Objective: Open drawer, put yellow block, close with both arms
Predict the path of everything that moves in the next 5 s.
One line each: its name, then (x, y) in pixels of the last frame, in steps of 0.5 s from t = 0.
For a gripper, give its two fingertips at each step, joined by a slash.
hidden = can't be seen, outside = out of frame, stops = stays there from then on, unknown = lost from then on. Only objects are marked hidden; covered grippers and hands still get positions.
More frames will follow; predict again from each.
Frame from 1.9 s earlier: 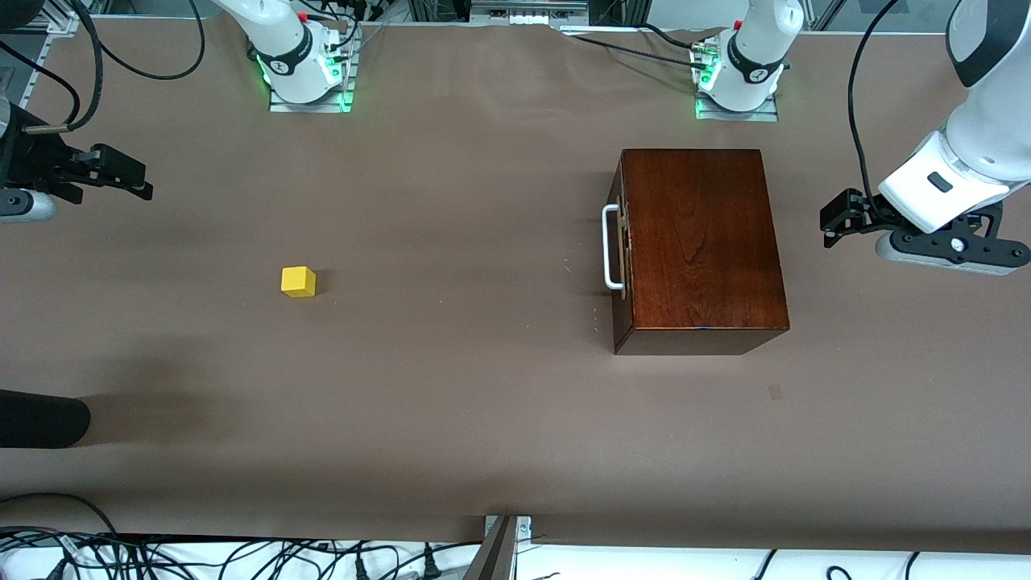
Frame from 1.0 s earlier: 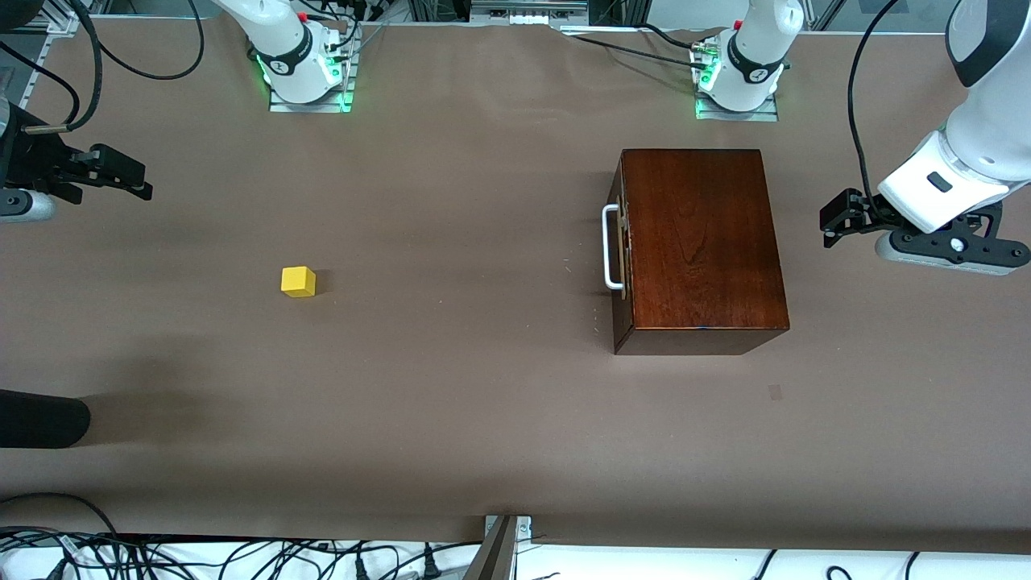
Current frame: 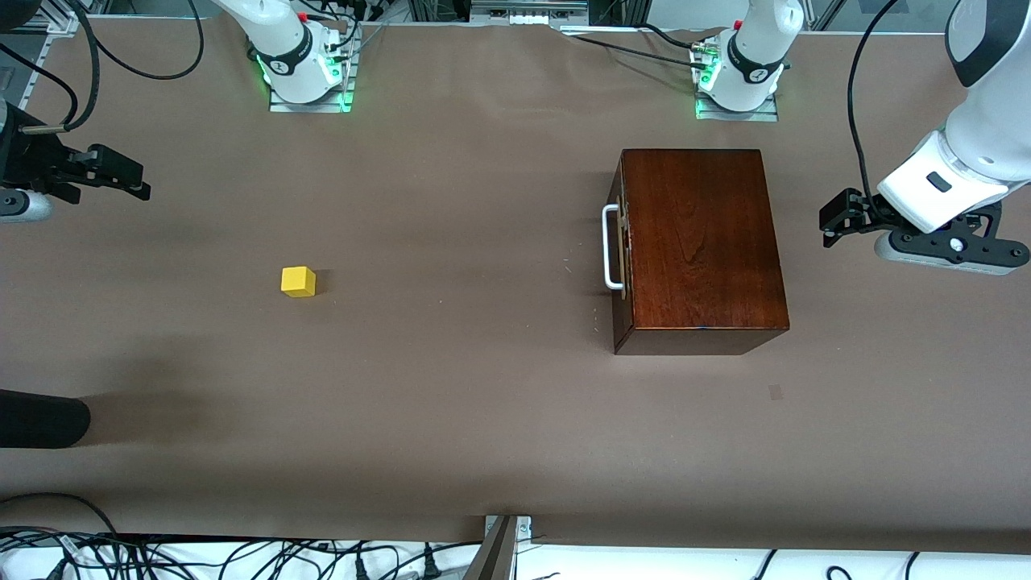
robot's left gripper: (828, 240)/(898, 250) (828, 240)/(898, 250) (831, 236)/(900, 246) (830, 231)/(899, 240) (829, 228)/(897, 237) (790, 223)/(857, 230) (686, 209)/(749, 210) (593, 227)/(646, 229) (577, 239)/(626, 240) (572, 240)/(619, 240) (568, 248)/(613, 247)
robot's right gripper: (80, 197)/(145, 194) (80, 197)/(145, 194) (80, 197)/(145, 194) (80, 197)/(145, 194) (80, 197)/(144, 194) (80, 197)/(144, 194) (80, 197)/(144, 194) (81, 197)/(145, 194) (93, 203)/(158, 198) (118, 206)/(183, 197) (123, 205)/(185, 197)

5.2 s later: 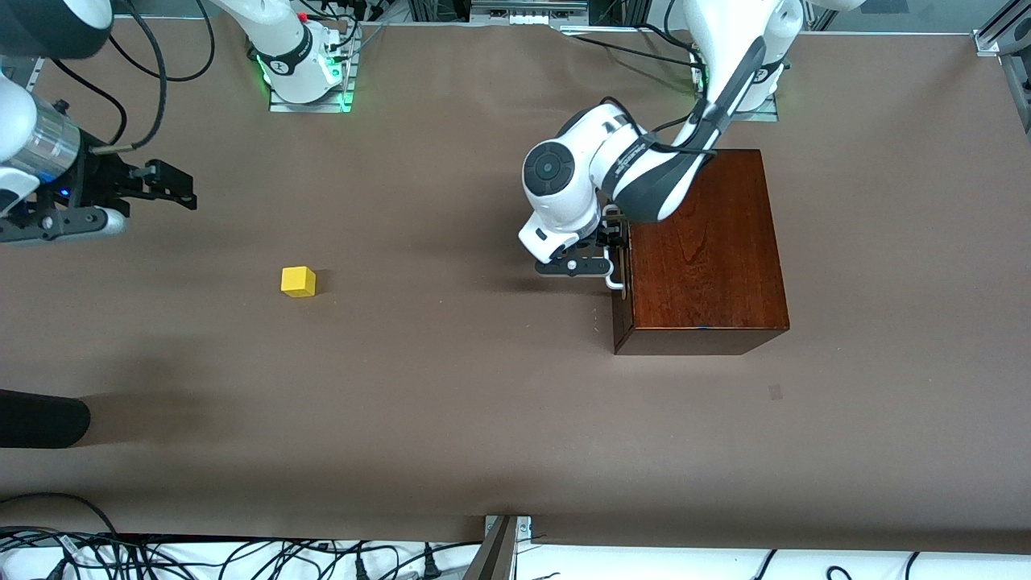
yellow block: (298, 282) (298, 282) (298, 282) (298, 282) (298, 282) (299, 282) (299, 282) (300, 282) (300, 282) (333, 275) (404, 259)
wooden drawer with white handle: (686, 248) (686, 248) (673, 248) (659, 248) (645, 248) (637, 248) (629, 248) stops
robot's left gripper: (566, 247)/(611, 247) (565, 253)/(609, 251) (547, 253)/(591, 251) (526, 251)/(570, 251) (519, 250)/(563, 251) (516, 251)/(559, 252) (508, 249)/(551, 250) (496, 241)/(540, 242) (514, 236)/(563, 236) (648, 253)/(710, 253) (795, 271)/(862, 256)
robot's right gripper: (130, 211)/(192, 204) (143, 202)/(205, 194) (208, 227)/(261, 220) (236, 248)/(284, 242) (259, 276)/(303, 271) (270, 287)/(313, 283) (275, 289)/(316, 285) (286, 288)/(311, 286) (287, 288)/(311, 285) (284, 284)/(309, 279) (347, 282)/(373, 269)

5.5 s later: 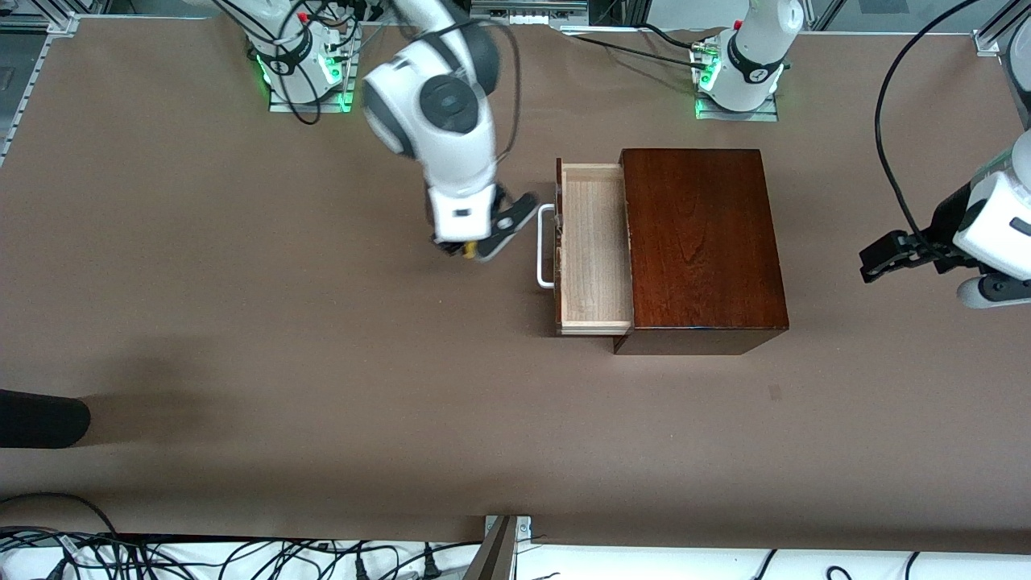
yellow block: (470, 245) (543, 191) (572, 185) (576, 204) (580, 221) stops
robot's left gripper: (865, 273)/(934, 265) (842, 262)/(907, 256) (834, 232)/(897, 226) (835, 226)/(900, 221) (825, 228)/(890, 225) (822, 221)/(887, 218) (817, 219)/(882, 216) (811, 216)/(877, 215) (757, 191)/(820, 197) (603, 155)/(655, 181) (512, 158)/(543, 204)
robot's right gripper: (461, 250)/(481, 230) (551, 195)/(564, 172) (588, 202)/(593, 178) (591, 223)/(593, 200) (588, 230)/(588, 208) (586, 233)/(586, 210) (589, 242)/(589, 203) (499, 257)/(518, 211) (355, 284)/(401, 236) (205, 284)/(267, 244) (153, 223)/(213, 200)

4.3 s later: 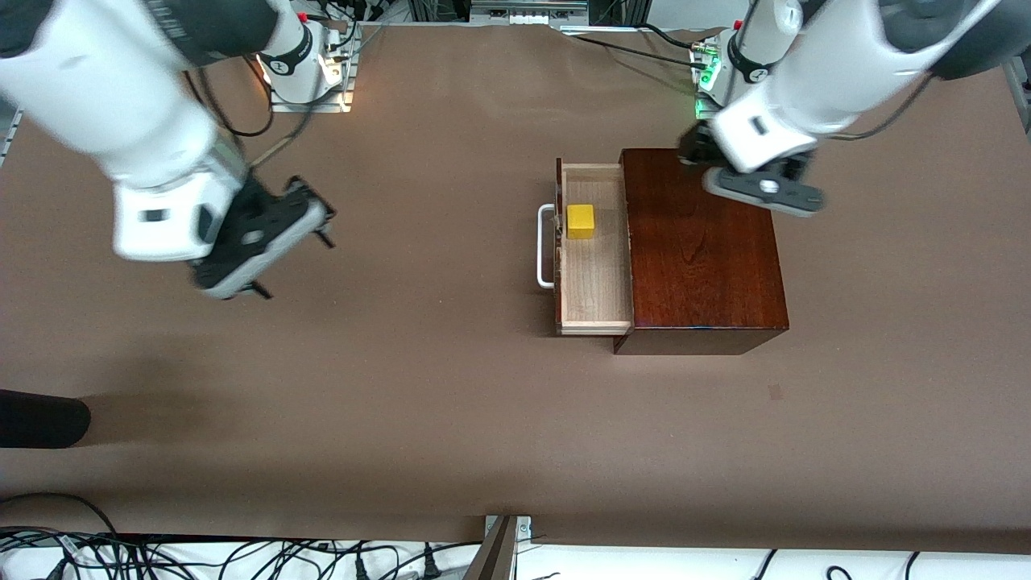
wooden drawer with white handle: (623, 248) (623, 248) (623, 248) (623, 248) (633, 248) (657, 248) (680, 248) stops
robot's left gripper: (686, 167)/(745, 183) (548, 166)/(592, 203) (503, 164)/(515, 213) (517, 200)/(510, 243) (544, 209)/(537, 252) (571, 209)/(566, 252) (594, 216)/(591, 261) (603, 225)/(601, 271) (612, 202)/(629, 251) (755, 213)/(803, 261) (809, 226)/(877, 255)
robot's right gripper: (266, 292)/(323, 247) (170, 248)/(232, 216) (145, 204)/(207, 189) (120, 202)/(183, 191) (113, 206)/(176, 196) (101, 206)/(165, 198) (100, 208)/(163, 200) (98, 212)/(161, 205) stops

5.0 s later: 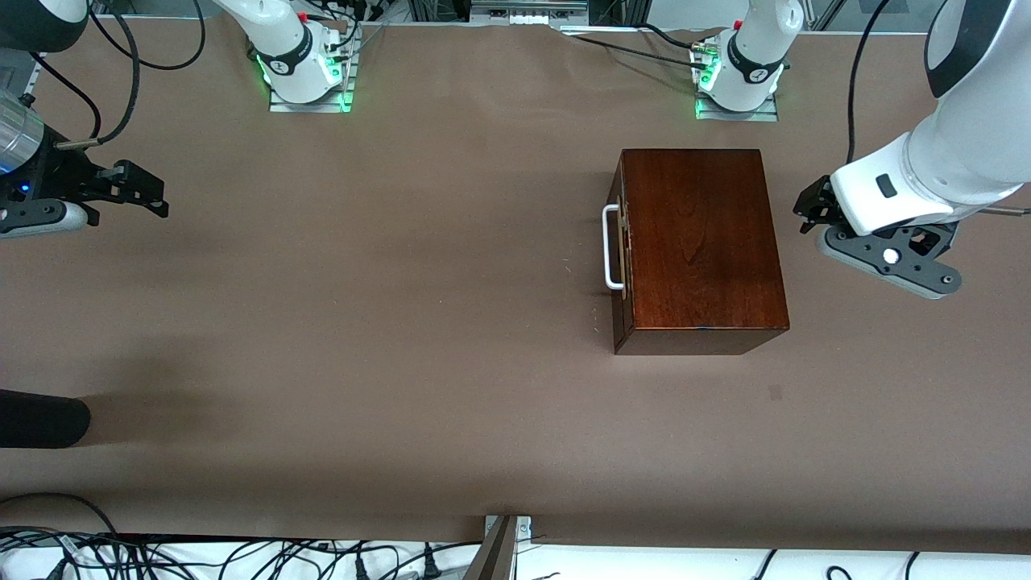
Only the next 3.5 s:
robot's left gripper: (809, 226)/(877, 255) (856, 223)/(925, 233) (852, 218)/(921, 225) stops

